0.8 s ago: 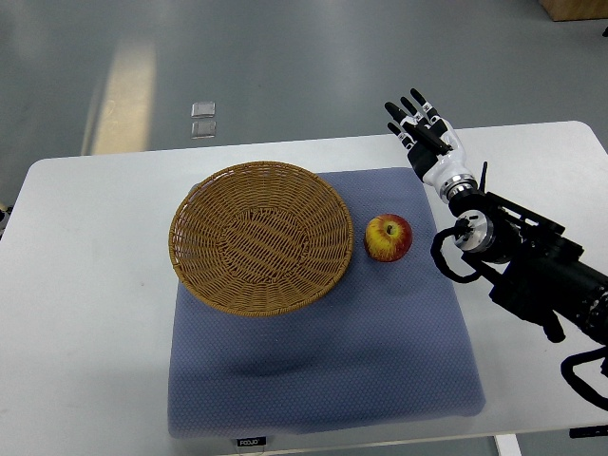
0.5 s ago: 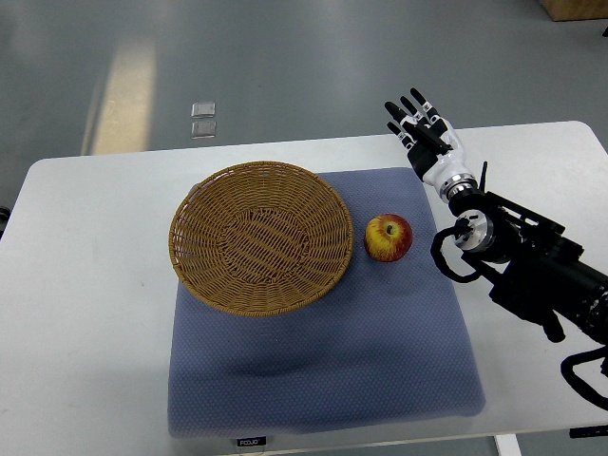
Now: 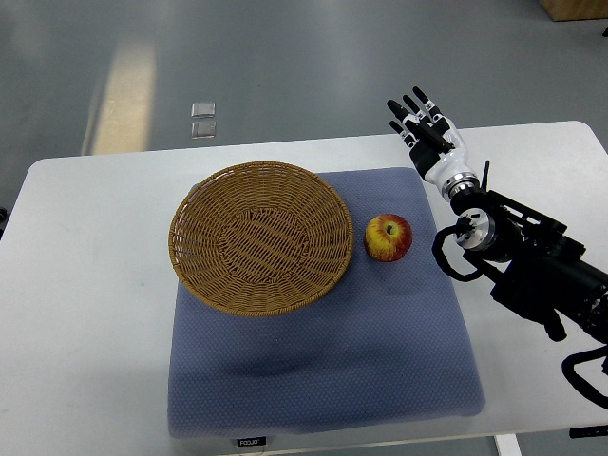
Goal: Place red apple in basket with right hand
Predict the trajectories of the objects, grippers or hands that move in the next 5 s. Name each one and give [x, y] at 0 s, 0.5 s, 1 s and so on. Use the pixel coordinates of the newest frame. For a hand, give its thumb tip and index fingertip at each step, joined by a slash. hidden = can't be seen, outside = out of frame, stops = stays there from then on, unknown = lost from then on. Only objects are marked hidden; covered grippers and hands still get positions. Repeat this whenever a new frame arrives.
red apple: [389, 237] [389, 237] [389, 237] [389, 237] [389, 237] [389, 237] [389, 237] [389, 239] [389, 237] [380, 188] [308, 195]
black and white robot hand: [407, 122]/[416, 88] [423, 101]/[435, 67] [439, 80]/[454, 45] [410, 60]/[422, 14] [362, 143]/[332, 59] [394, 218]/[347, 159] [410, 251]/[358, 203] [410, 255]/[365, 216] [406, 254]/[367, 220] [397, 207]/[358, 171] [327, 213]/[284, 178]

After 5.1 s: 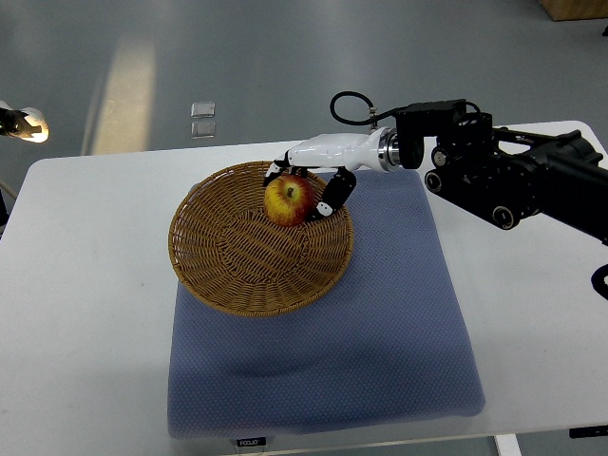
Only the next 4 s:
red apple: [290, 200] [263, 232] [262, 237] stops
black and white robot hand: [310, 218]/[265, 183] [283, 249]/[239, 216] [284, 249]/[237, 221] [287, 224]/[236, 184] [296, 185]/[251, 138] [327, 89]/[327, 52] [379, 46]/[398, 13] [442, 70]/[450, 36] [462, 71]/[470, 43]
human hand: outside outside outside outside outside outside outside [19, 105]/[29, 116] [47, 94]/[66, 110]

